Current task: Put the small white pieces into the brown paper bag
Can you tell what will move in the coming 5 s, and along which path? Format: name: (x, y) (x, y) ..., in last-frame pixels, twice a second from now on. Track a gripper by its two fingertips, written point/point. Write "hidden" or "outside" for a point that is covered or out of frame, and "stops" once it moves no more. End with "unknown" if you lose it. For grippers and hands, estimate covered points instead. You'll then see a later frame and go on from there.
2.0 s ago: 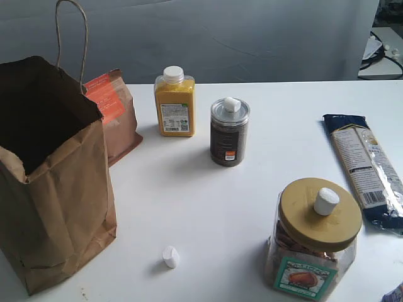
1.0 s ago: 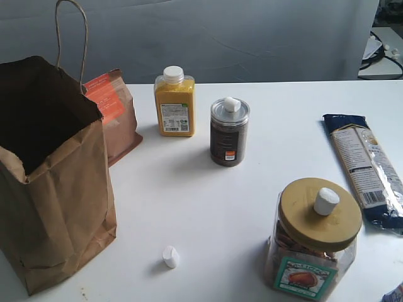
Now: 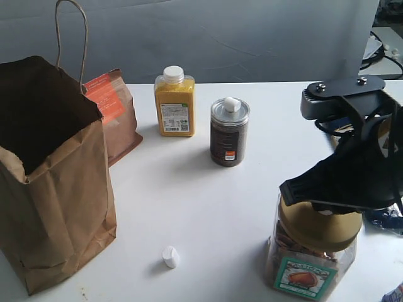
robot's right gripper: (313, 206)/(333, 202) (290, 176)/(295, 175) (171, 97)/(176, 96) (51, 68)/(56, 67) (2, 99)/(55, 84) (27, 95)/(70, 80) (164, 143)/(164, 143) (157, 246)/(193, 224) (155, 269)/(187, 247) (171, 266)/(174, 264) (172, 239)/(175, 237)

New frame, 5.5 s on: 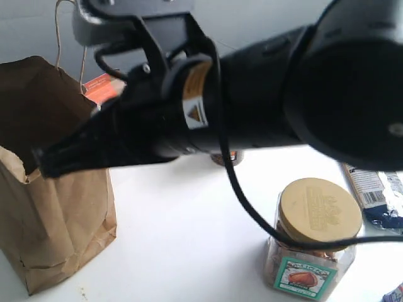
robot's right gripper: (100, 140)/(104, 139) (43, 108)/(46, 107) (33, 131)/(77, 110) (18, 130)/(81, 101) (46, 59)/(89, 44) (202, 79)/(232, 67) (230, 99)/(264, 86) (215, 99)/(245, 87) (228, 110)/(240, 105) (230, 92)/(232, 91) (189, 114)/(191, 113)

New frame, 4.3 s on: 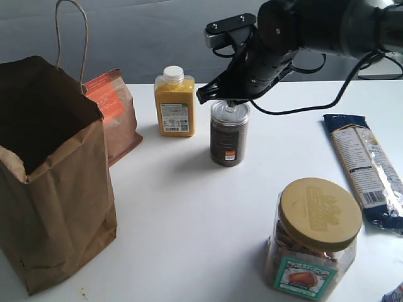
robot's right gripper: (230, 103)/(233, 102) (216, 113)/(218, 112) (115, 107)/(118, 106) (13, 84)/(22, 81) outside/(52, 80) (62, 78)/(77, 73) (180, 89)/(181, 89) (295, 94)/(295, 94) outside outside outside

